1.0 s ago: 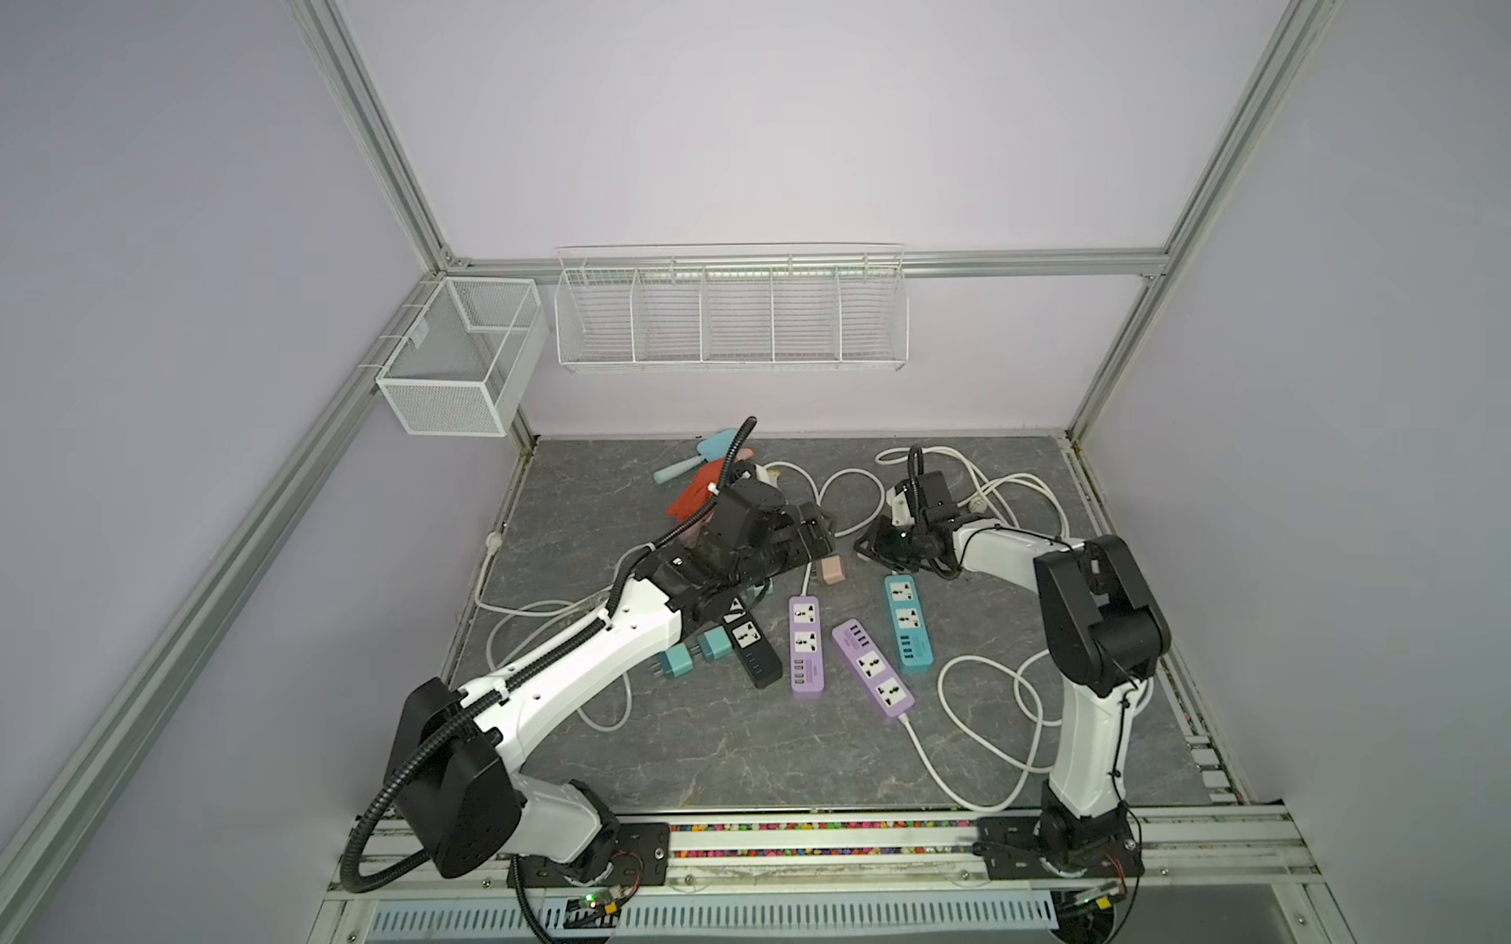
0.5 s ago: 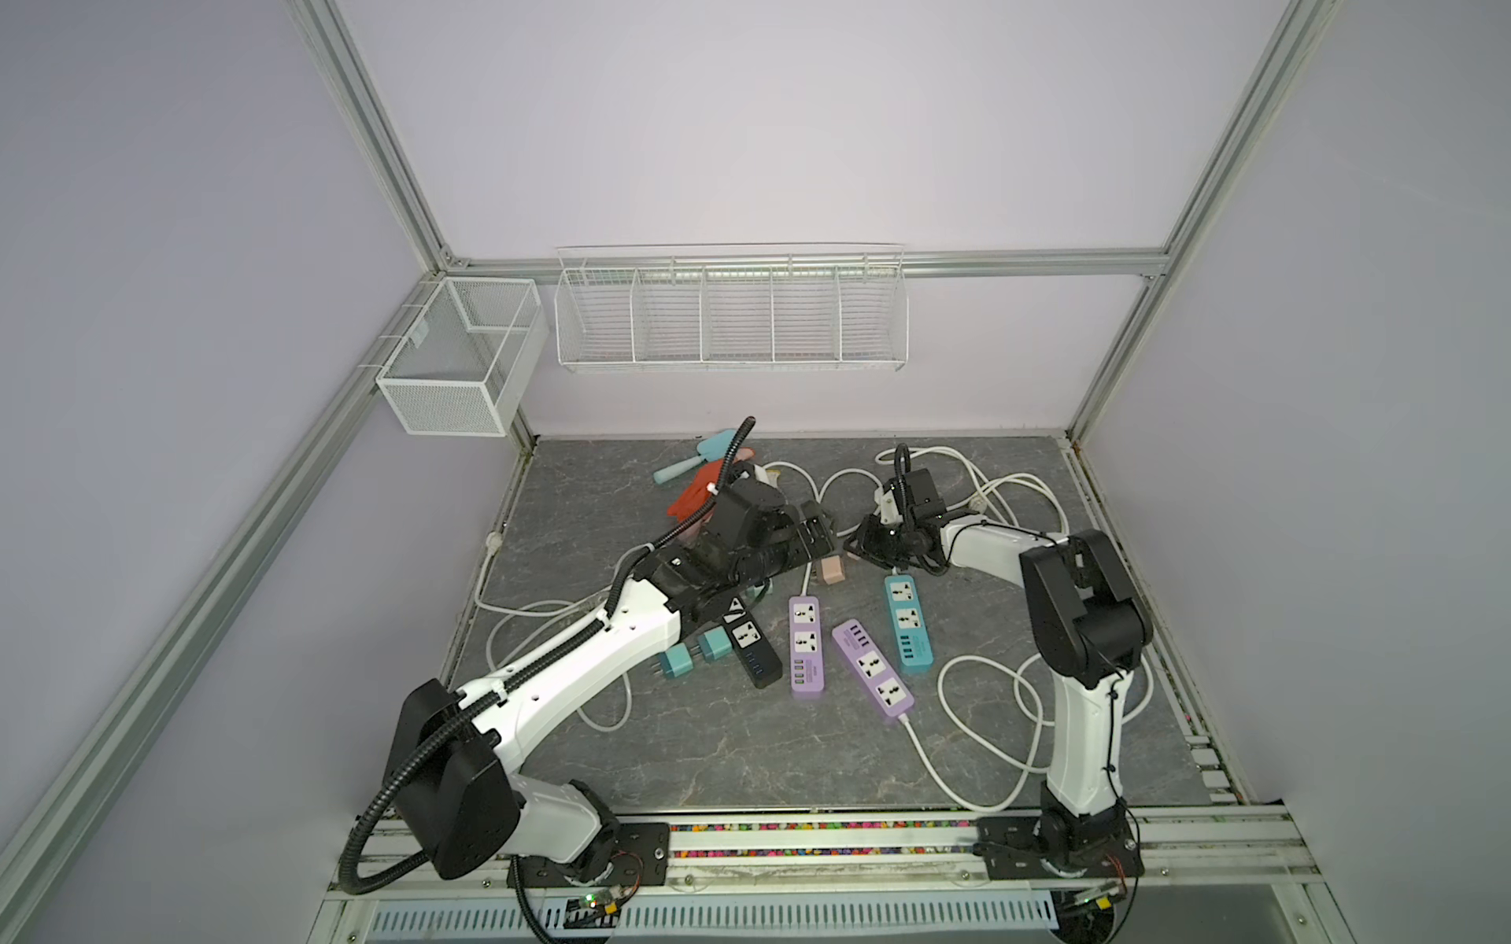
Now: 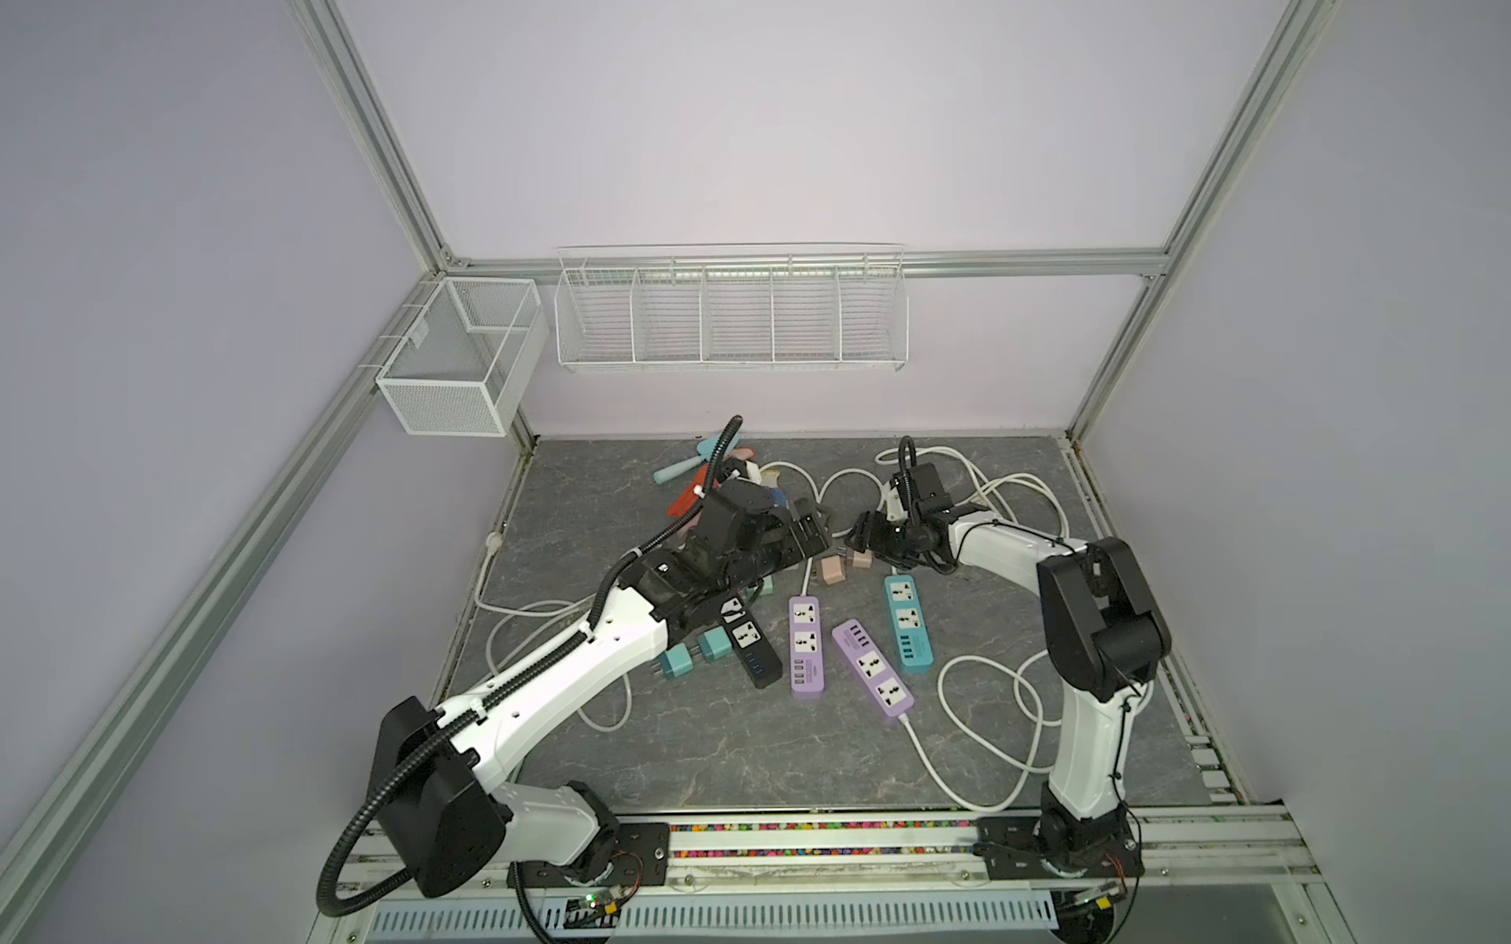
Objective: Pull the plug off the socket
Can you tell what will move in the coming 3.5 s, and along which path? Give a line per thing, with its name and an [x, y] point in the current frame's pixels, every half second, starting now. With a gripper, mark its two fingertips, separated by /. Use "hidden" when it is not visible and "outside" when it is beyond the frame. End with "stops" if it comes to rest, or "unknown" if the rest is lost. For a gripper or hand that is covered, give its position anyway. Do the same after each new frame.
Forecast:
left gripper: [826, 548]/[812, 514] [797, 557]/[785, 529] [748, 569]/[737, 541] [682, 576]/[670, 549] [630, 585]/[621, 555] [632, 598]/[626, 570] [643, 595]/[637, 566] [640, 588]/[633, 559]
right gripper: [848, 545]/[859, 526] [874, 535]/[885, 517] [936, 550]/[944, 529] [975, 574]/[982, 552] [997, 587]/[1004, 564] [993, 590]/[998, 567] [984, 593]/[987, 572] [982, 595]/[987, 573]

